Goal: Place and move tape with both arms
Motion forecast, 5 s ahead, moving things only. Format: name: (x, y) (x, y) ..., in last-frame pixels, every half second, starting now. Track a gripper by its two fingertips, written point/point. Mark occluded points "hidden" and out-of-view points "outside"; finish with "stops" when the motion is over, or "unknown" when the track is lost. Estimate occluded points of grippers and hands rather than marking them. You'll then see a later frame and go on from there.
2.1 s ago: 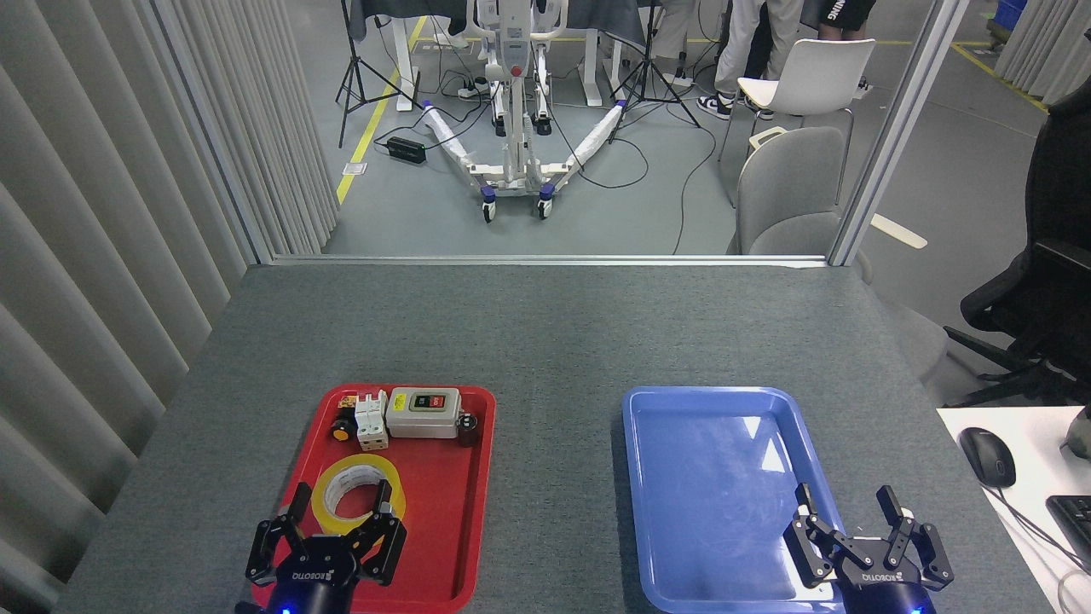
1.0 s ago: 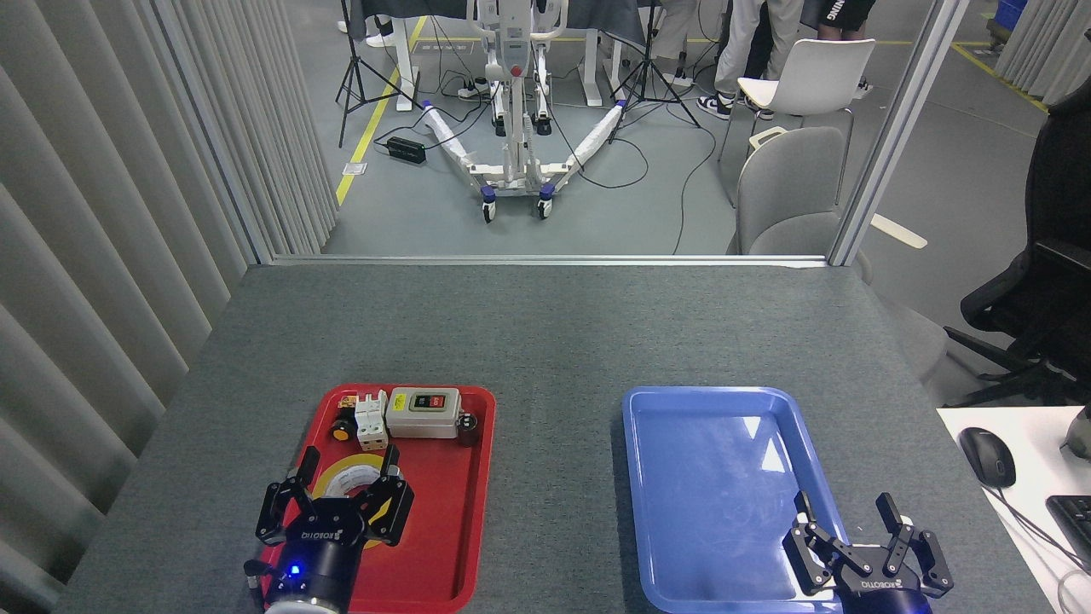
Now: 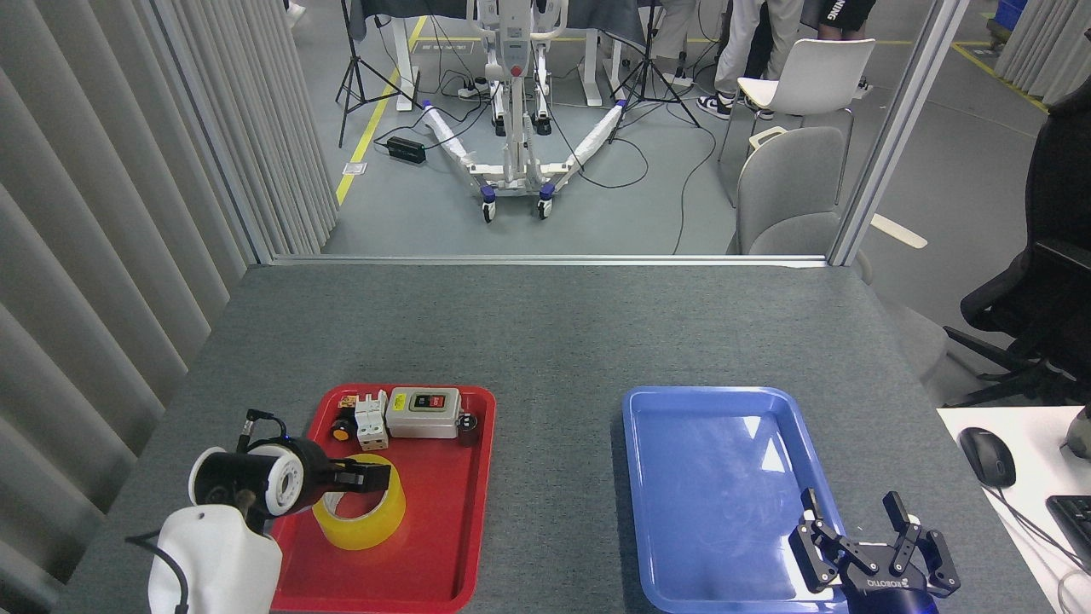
yellow tape roll: (360, 501) (360, 501) (360, 501) (360, 501) (360, 501) (360, 501) (360, 501) (360, 501) (361, 500) (365, 494) (371, 473)
robot's left gripper: (304, 461)/(373, 466) (279, 475)/(348, 476) (299, 470)/(368, 466) (365, 469)/(432, 466) (360, 495)/(427, 493) (356, 501)/(421, 505) (362, 491)/(425, 495) (367, 490)/(419, 493) (382, 490)/(409, 493) (391, 489)/(404, 491) (403, 486)/(405, 486)

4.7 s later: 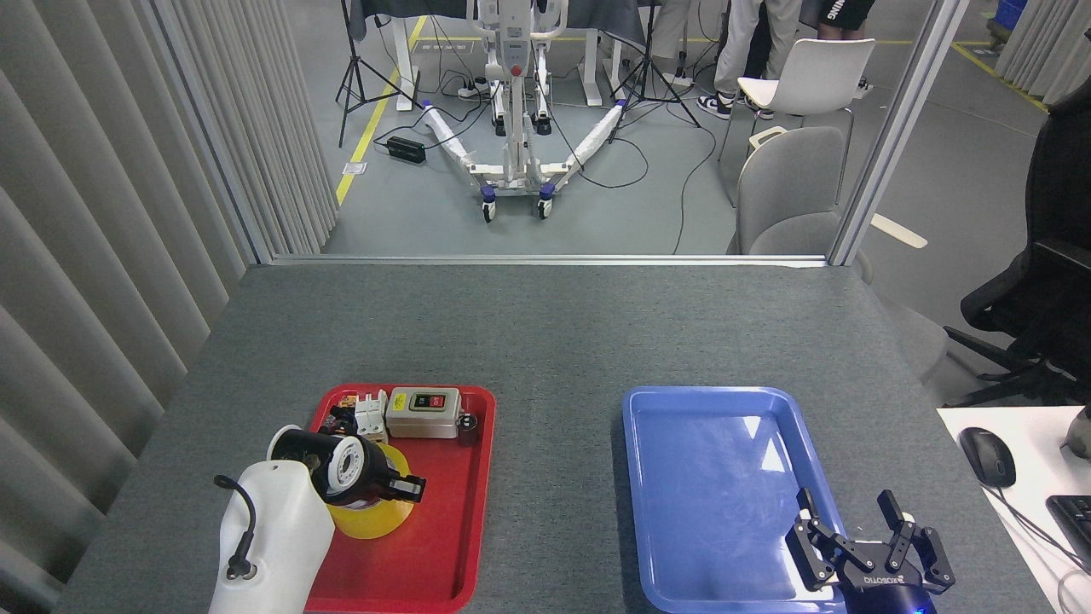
yellow tape roll: (368, 489) (373, 459) (383, 433) (397, 466) (471, 527) (536, 550) stops
robot's left gripper: (396, 485)/(407, 487) (393, 473)/(393, 473) (392, 420)/(392, 420) (369, 449)/(369, 449) (451, 519)/(451, 519) (524, 542)/(524, 542) (524, 529)/(524, 529) (522, 530)/(522, 530) (521, 529)/(521, 529) (518, 528)/(518, 528) (518, 523)/(507, 525)
robot's right gripper: (880, 491)/(804, 490) (878, 493)/(803, 492) (878, 499)/(807, 498) (818, 489)/(764, 522) (764, 505)/(737, 575) (733, 501)/(713, 566) (669, 508)/(651, 572) (593, 493)/(573, 551) (552, 488)/(538, 522) (547, 492)/(538, 512) (552, 490)/(542, 506)

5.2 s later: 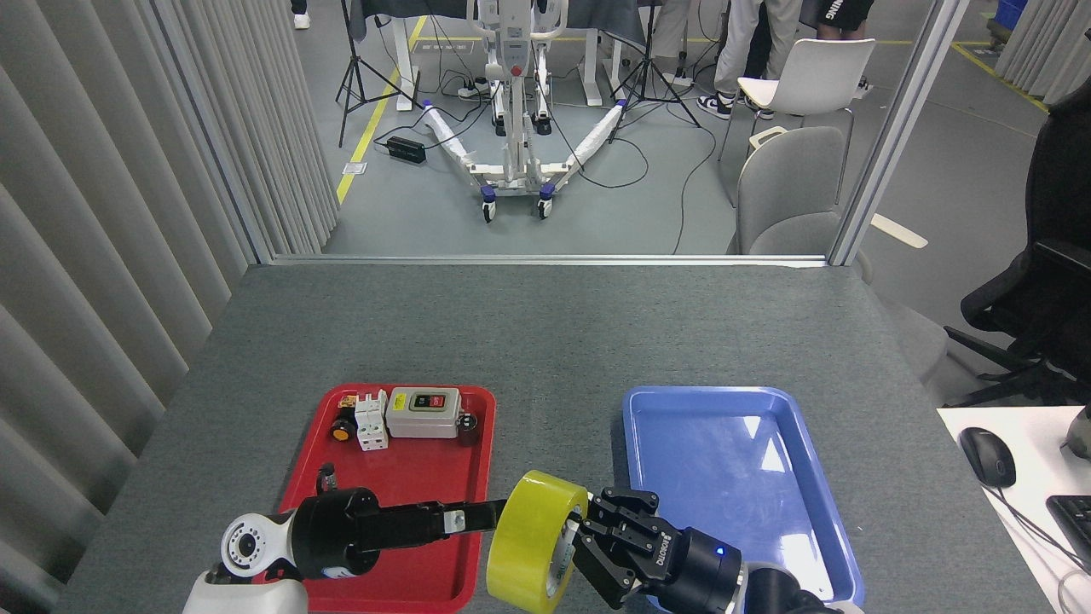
yellow tape roll: (539, 542) (545, 553) (669, 480) (738, 456) (752, 473) (730, 490) (726, 500) stops
robot's left gripper: (505, 508)/(486, 512) (460, 487)/(434, 502) (327, 361)/(352, 365) (249, 394)/(323, 396) (335, 406)/(408, 413) (342, 423)/(414, 424) (350, 411)/(421, 414) (338, 418)/(409, 418) (323, 433)/(393, 428) stops
robot's right gripper: (551, 494)/(541, 511) (552, 499)/(544, 517) (700, 438)/(689, 447) (765, 456)/(750, 455) (784, 469)/(766, 465) (764, 493)/(746, 491) (774, 501)/(738, 495) (773, 462)/(725, 452) (856, 435)/(792, 437) (887, 472)/(810, 475) (892, 467)/(817, 466)

